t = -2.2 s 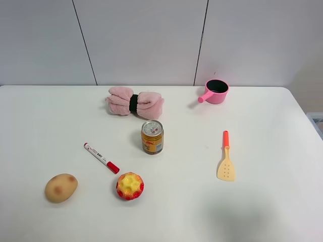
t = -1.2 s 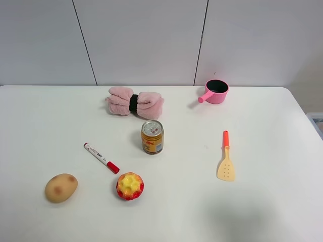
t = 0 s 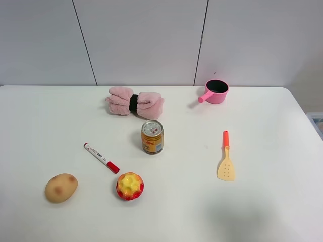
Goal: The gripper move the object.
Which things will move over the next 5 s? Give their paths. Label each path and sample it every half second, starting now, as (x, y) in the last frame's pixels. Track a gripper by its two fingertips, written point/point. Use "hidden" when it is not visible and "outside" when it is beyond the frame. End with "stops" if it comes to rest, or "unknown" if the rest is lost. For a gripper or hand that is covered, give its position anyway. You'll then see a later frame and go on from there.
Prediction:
black robot gripper: outside outside (27, 136)/(30, 126) (85, 155)/(90, 147) (108, 175)/(118, 164) (123, 193)/(137, 177) (127, 198)/(142, 181) (129, 201)/(145, 184) (131, 203)/(147, 186) stops

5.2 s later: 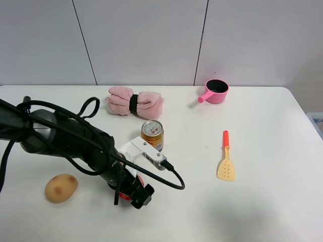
red and yellow dimpled ball: (130, 186) (131, 184) (132, 182) (136, 170) (146, 140) (174, 85) (191, 93) (191, 103) (191, 114) (191, 124) (192, 124)
black robot gripper: (132, 203)/(147, 187) (133, 200)/(148, 184) (134, 197)/(148, 181) (136, 186)/(151, 172) (141, 160)/(157, 145) (171, 104)/(188, 93) (195, 102)/(206, 89) (194, 113)/(205, 101) (194, 124)/(203, 112) (194, 133)/(200, 122) (198, 136)/(186, 121)

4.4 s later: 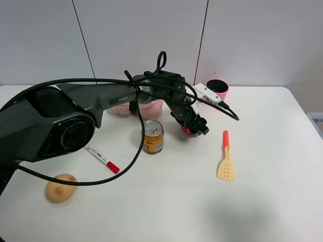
black robot gripper: (194, 133)/(202, 123) (197, 136)/(187, 121) (202, 138)/(182, 120) (201, 105)/(201, 88) (158, 49)/(168, 38) (110, 9)/(115, 3) outside outside outside outside outside

